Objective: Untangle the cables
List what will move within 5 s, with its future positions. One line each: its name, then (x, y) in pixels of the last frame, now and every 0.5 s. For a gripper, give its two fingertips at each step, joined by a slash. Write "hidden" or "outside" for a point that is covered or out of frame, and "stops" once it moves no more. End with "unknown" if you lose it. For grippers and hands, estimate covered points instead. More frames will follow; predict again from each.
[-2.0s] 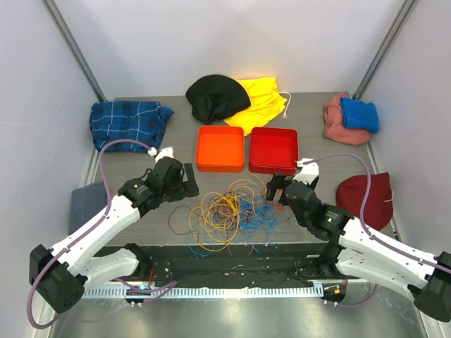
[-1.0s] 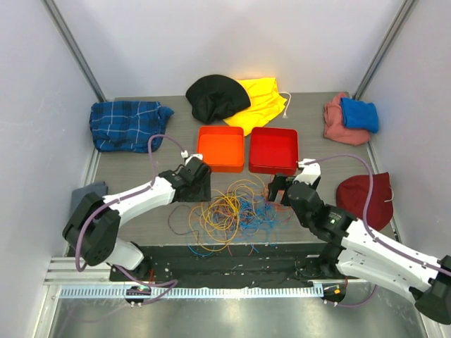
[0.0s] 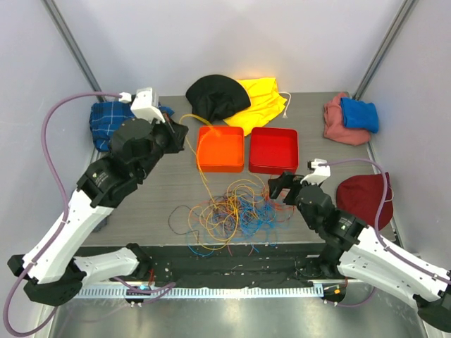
short yellow cable: (205, 156) (210, 134) (213, 122) (212, 134) (220, 141) (223, 147) stops
robot's left gripper: (185, 127)/(186, 127) (184, 93)/(184, 93) (197, 92)/(197, 92) (196, 108)/(196, 108) (204, 119)/(205, 119) (188, 135)/(213, 135) (178, 166)/(203, 160) (182, 205)/(198, 202) (186, 209)/(199, 208) (194, 204)/(194, 204) (185, 197)/(194, 196)
robot's right gripper: (270, 181)/(293, 183) (268, 181)/(291, 183) (278, 176)/(301, 179) (282, 177)/(305, 181) (280, 180)/(304, 184) (276, 182)/(299, 185) (274, 187)/(297, 191) (268, 190)/(290, 193) stops

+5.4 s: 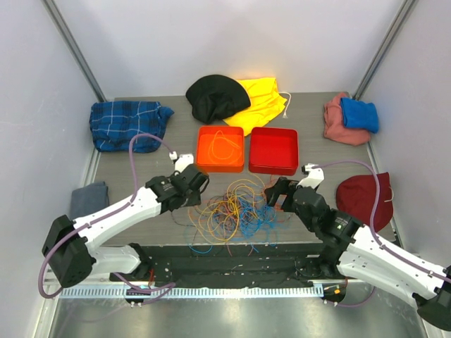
yellow cable: (214, 219) (215, 219) (216, 219) (211, 181) (205, 140) (203, 118) (204, 114) (206, 117) (207, 111) (226, 123) (227, 125)
yellow cable: (229, 208) (229, 208) (229, 208) (230, 207) (231, 205) (232, 201) (230, 199) (230, 199) (238, 195) (259, 189) (288, 179)
short blue cable: (258, 216) (258, 216) (258, 216) (258, 217) (258, 217) (257, 219) (253, 223) (250, 224) (254, 222) (262, 220) (269, 224)
long blue cable: (254, 220) (254, 220) (254, 220) (254, 221) (254, 222) (254, 222) (251, 226) (249, 227) (252, 225) (256, 223) (262, 225)
red cable: (262, 206) (262, 206) (262, 206) (262, 206) (262, 206) (262, 205) (267, 199) (268, 198) (268, 198) (268, 200) (271, 200)
robot's left gripper: (186, 198)/(196, 197) (185, 212)/(195, 210) (190, 214)/(190, 214) (183, 151)/(183, 151) (187, 99)/(187, 99) (182, 53)/(183, 53) (183, 42)/(183, 42) (190, 50)/(190, 50) (181, 51)/(181, 51) (191, 55)/(192, 55) (183, 57)/(183, 57)
robot's right gripper: (267, 190)/(289, 193) (266, 192)/(288, 194) (266, 192)/(288, 195) (264, 193)/(286, 195) (256, 195)/(277, 194) (242, 204)/(262, 199) (225, 216)/(245, 207) (211, 208)/(229, 202) (244, 201)/(244, 201) (286, 184)/(286, 184) (328, 159)/(328, 159)

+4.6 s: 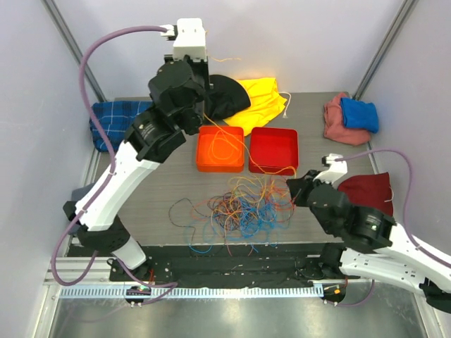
yellow cable: (229, 125) (226, 125) (223, 127) (218, 140) (212, 136) (206, 118) (206, 107) (210, 129) (215, 149) (216, 152) (217, 153)
yellow cable: (263, 189) (293, 178) (286, 178) (299, 151) (302, 145) (297, 154) (293, 163) (291, 170) (289, 177) (283, 177) (274, 173)
short blue cable: (264, 220) (271, 225) stops
robot's left gripper: (193, 56)/(194, 56) (180, 56)/(181, 56) (182, 62)/(183, 62) (176, 97)/(177, 97) (184, 133)/(185, 133) (181, 120)/(181, 120) (193, 57)/(193, 57) (197, 82)/(198, 82) (193, 109)/(218, 110) (177, 125)/(201, 121) (193, 176)/(212, 172)
robot's right gripper: (290, 181)/(290, 181) (328, 159)/(328, 159) (309, 167)/(309, 167) (337, 107)/(337, 107) (361, 42)/(361, 42) (317, 95)/(317, 95) (318, 121)/(318, 121) (315, 129)/(315, 129) (300, 132)/(300, 132) (289, 137)/(289, 137) (265, 140)/(265, 140)

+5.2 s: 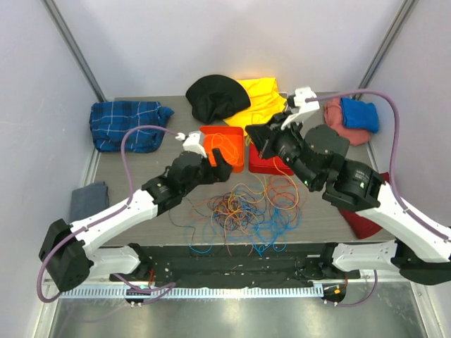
yellow cable: (270, 170) (247, 146) (238, 145) (241, 156) (217, 148) (216, 138) (215, 129) (215, 127) (215, 137) (217, 148) (217, 149)
robot's left gripper: (213, 169)/(232, 168) (247, 174)/(267, 185) (261, 164)/(279, 173) (239, 151)/(239, 151) (223, 94)/(224, 94) (211, 90)/(211, 90) (212, 67)/(212, 67) (210, 74)/(211, 74) (219, 105)/(219, 105) (214, 119)/(229, 119) (188, 125)/(209, 124)
robot's right gripper: (249, 126)/(249, 126) (228, 104)/(228, 104) (232, 110)/(232, 110) (289, 128)/(289, 128) (258, 161)/(277, 158) (268, 172)/(287, 169) (269, 175)/(288, 172) (267, 177)/(286, 174) (266, 181)/(285, 178) (264, 183)/(283, 180) (261, 185)/(280, 181)

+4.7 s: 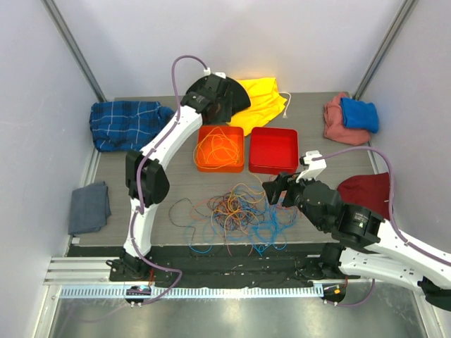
short blue cable: (271, 225) (271, 225) (271, 225) (271, 225) (270, 224) (268, 218) (259, 141) (257, 140) (265, 140) (274, 139) (277, 146)
red cable: (272, 201) (272, 201) (272, 199) (272, 199) (271, 199) (267, 203) (260, 198) stops
robot's left gripper: (208, 117)/(225, 118) (183, 135)/(208, 132) (179, 192)/(204, 189) (181, 206)/(204, 199) (185, 208)/(206, 200) (188, 210)/(208, 203) (185, 205)/(206, 198) (193, 185)/(212, 182) (193, 192)/(210, 187) (187, 203)/(203, 198) (186, 206)/(203, 200)
robot's right gripper: (264, 183)/(283, 180) (254, 192)/(272, 187) (240, 207)/(256, 202) (244, 199)/(260, 197) (262, 201)/(272, 202) (266, 206)/(266, 206) (264, 101)/(264, 101) (251, 106)/(251, 106) (272, 101)/(272, 101) (275, 103)/(275, 103) (280, 117)/(280, 117)

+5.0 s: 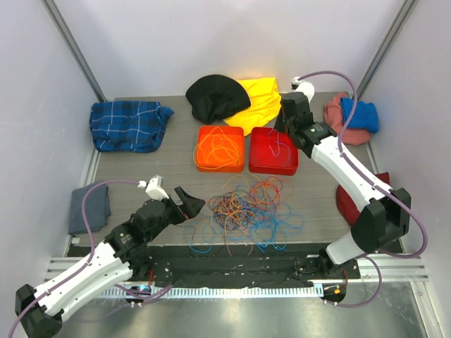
long blue cable: (270, 225) (270, 225) (270, 225) (270, 225) (269, 225) (268, 224) (259, 181) (249, 186) (243, 189) (240, 193) (240, 195)
robot's left gripper: (186, 207)/(203, 201) (185, 207)/(203, 201) (184, 207)/(204, 200) (187, 209)/(206, 202) (188, 208)/(208, 202) (189, 208)/(208, 201) (190, 207)/(209, 200) (189, 208)/(207, 201) (192, 186)/(208, 184) (197, 154)/(213, 156) (218, 160)/(234, 168)
robot's right gripper: (281, 121)/(281, 121) (270, 135)/(287, 138) (259, 178)/(275, 178) (270, 202)/(284, 203) (270, 214)/(283, 215) (278, 208)/(279, 208) (276, 143)/(276, 143) (267, 126)/(267, 126) (254, 156)/(254, 156) (250, 167)/(250, 167) (248, 170)/(248, 170)

